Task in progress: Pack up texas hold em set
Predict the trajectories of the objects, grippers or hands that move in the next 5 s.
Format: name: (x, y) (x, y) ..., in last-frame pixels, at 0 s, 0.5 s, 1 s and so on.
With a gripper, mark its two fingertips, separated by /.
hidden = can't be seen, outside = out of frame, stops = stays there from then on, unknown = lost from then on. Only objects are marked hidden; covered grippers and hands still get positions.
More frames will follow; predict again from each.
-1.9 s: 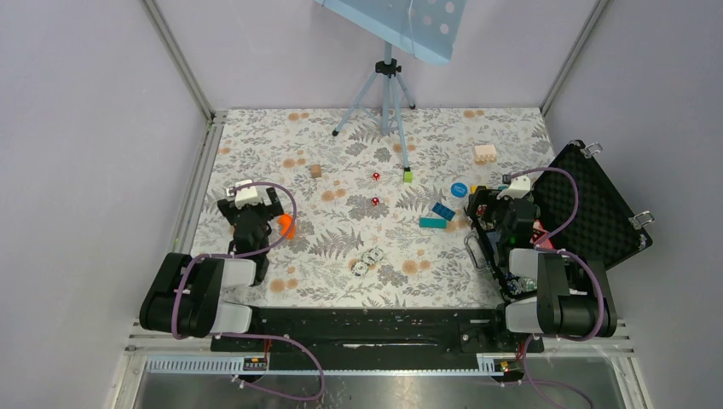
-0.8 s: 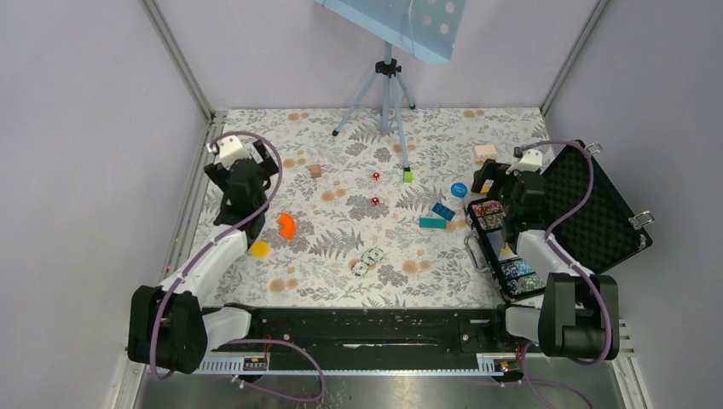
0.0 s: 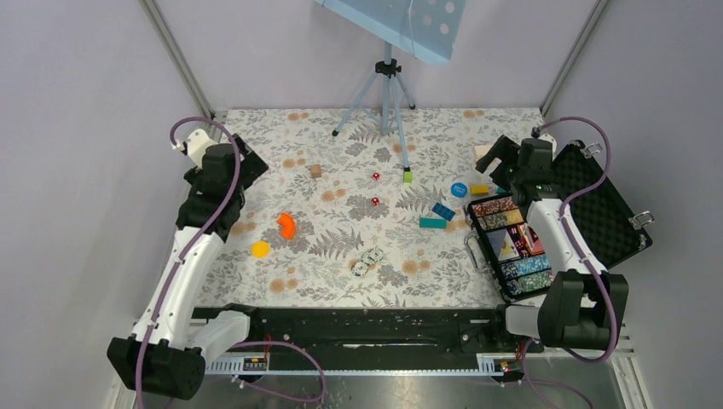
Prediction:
robot's left gripper: (225, 181)/(254, 158) (236, 190)/(267, 172) (244, 189)/(277, 176) (244, 189)/(278, 178) (247, 189)/(281, 179) (250, 189)/(283, 179) (257, 190)/(289, 182) (259, 190)/(292, 182) stops
robot's right gripper: (479, 162)/(504, 178) (482, 165)/(506, 183) (463, 157)/(488, 171) (450, 165)/(472, 176) (445, 168)/(465, 179) (445, 179)/(466, 190) (449, 173)/(469, 184) (444, 174)/(468, 189) (450, 172)/(470, 191) (451, 175)/(468, 196) (445, 173)/(464, 192)

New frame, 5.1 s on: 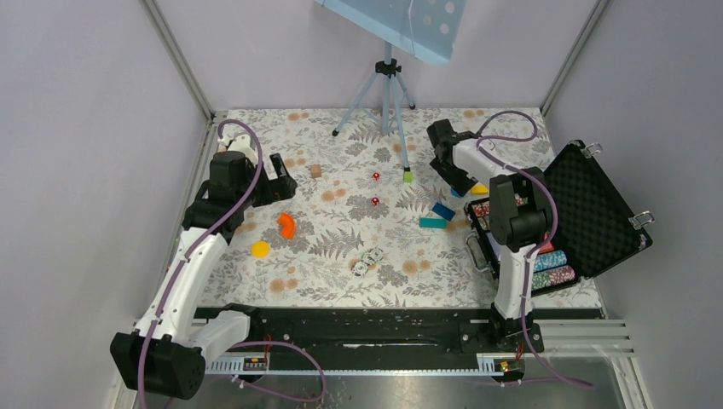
robot's left gripper: (263, 190)/(295, 183) (264, 191)/(295, 184) (265, 192)/(297, 185) (266, 192)/(298, 185) (266, 192)/(298, 185) (266, 192)/(298, 185) (266, 192)/(298, 186) (267, 192)/(299, 186) (268, 193)/(299, 187) (268, 193)/(300, 187) (277, 195)/(308, 190)
robot's right gripper: (445, 173)/(464, 192) (448, 175)/(466, 194) (451, 181)/(463, 205) (454, 177)/(463, 202) (449, 167)/(462, 191) (437, 170)/(461, 183) (433, 178)/(460, 184) (430, 182)/(456, 186) (426, 184)/(452, 189) (432, 223)/(454, 229) (428, 214)/(446, 219)

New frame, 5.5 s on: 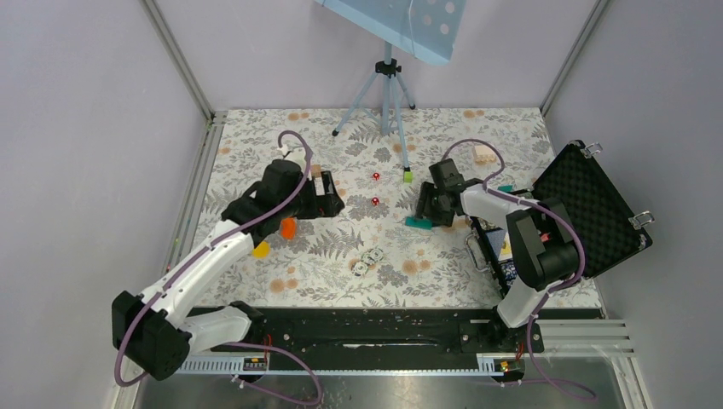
robot's left gripper: (314, 206)/(343, 204) (335, 175)/(362, 187) (391, 186)/(391, 216) (401, 206)/(393, 230) (407, 207)/(402, 229) (398, 209)/(393, 229) (403, 211)/(397, 229) (406, 214)/(399, 229) (404, 218)/(398, 228) (402, 220)/(399, 225) (403, 217)/(400, 223)
robot's right gripper: (416, 219)/(432, 224) (405, 212)/(428, 217) (440, 194)/(463, 203) (440, 204)/(464, 213) (439, 206)/(463, 215) (439, 207)/(463, 216) (440, 210)/(464, 218) (466, 202)/(494, 215) (473, 202)/(502, 217) (474, 202)/(502, 218) (478, 198)/(505, 215)

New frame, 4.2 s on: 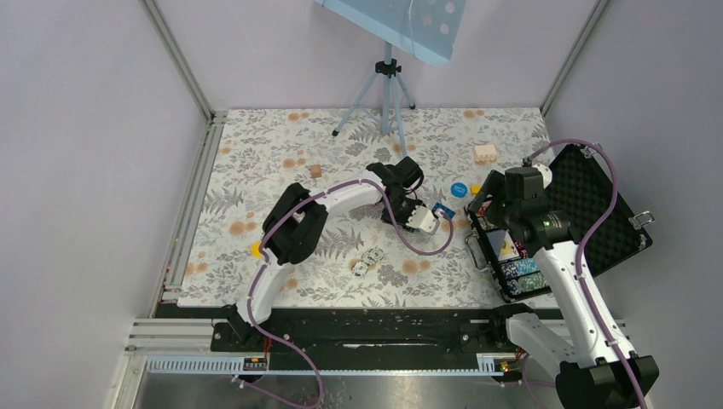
teal rectangular block: (408, 227) (408, 228) (430, 210) (423, 191) (425, 194) hidden hidden (467, 158) (476, 164) (471, 169) (472, 173)
robot's left gripper: (403, 219)/(399, 227) (403, 219)/(399, 225) (410, 202)/(407, 208) (411, 186)/(409, 194) (413, 190)/(412, 198) (414, 191)/(412, 199) (416, 177)/(412, 205) (345, 107)/(375, 131) (308, 148)/(344, 159) (296, 166)/(331, 181) (295, 165)/(330, 181)
robot's right gripper: (474, 202)/(502, 218) (475, 201)/(503, 217) (486, 187)/(514, 206) (451, 179)/(474, 191) (425, 185)/(441, 194) (423, 190)/(432, 195) (427, 192)/(428, 192) (470, 152)/(472, 153) (476, 164)/(478, 165) stops

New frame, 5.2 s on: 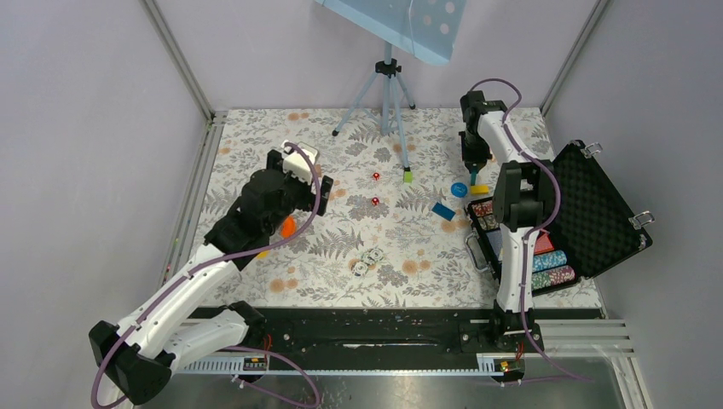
teal rectangular block: (473, 175) (472, 176) (462, 185) (452, 184) (450, 177) (450, 177) (446, 180) (435, 184) (424, 189) (426, 193) (427, 197)
round blue poker button: (459, 190) (459, 190) (451, 191) (441, 190) (439, 191) (439, 191) (438, 191) (428, 194) (415, 199) (408, 203) (402, 206)
robot's right gripper: (473, 172)/(475, 172) (472, 172)/(474, 172) (461, 181)/(464, 181) (451, 180)/(453, 180) (448, 174)/(450, 173) (448, 174)/(450, 173) (444, 178)/(446, 177) (435, 185)/(437, 184) (420, 190)/(422, 189) (415, 198)/(418, 197) (422, 198)/(447, 192)

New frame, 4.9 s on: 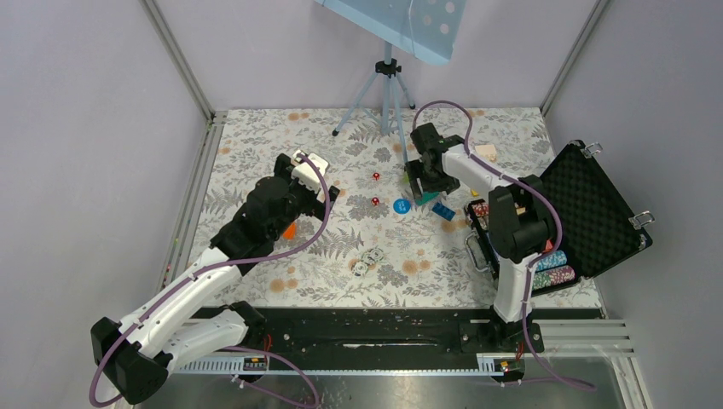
round blue poker button: (402, 206) (402, 206) (402, 206) (402, 206) (402, 206) (402, 206) (402, 208) (406, 215) (406, 224) (401, 223) (392, 218)
robot's left gripper: (302, 170)/(334, 190) (303, 170)/(335, 191) (303, 170)/(335, 191) (303, 171)/(335, 191) (303, 170)/(335, 191) (303, 170)/(335, 191) (303, 171)/(335, 192) (289, 163)/(325, 171) (305, 184)/(329, 174) (311, 182)/(327, 169) (328, 198)/(338, 181)
robot's right gripper: (422, 199)/(446, 192) (413, 193)/(437, 191) (392, 206)/(415, 207) (393, 203)/(414, 204) (392, 204)/(412, 205) (394, 206)/(410, 206) (394, 207)/(410, 207) (398, 215)/(413, 214) (400, 226)/(416, 224) (395, 227)/(411, 224) (388, 222)/(404, 218)

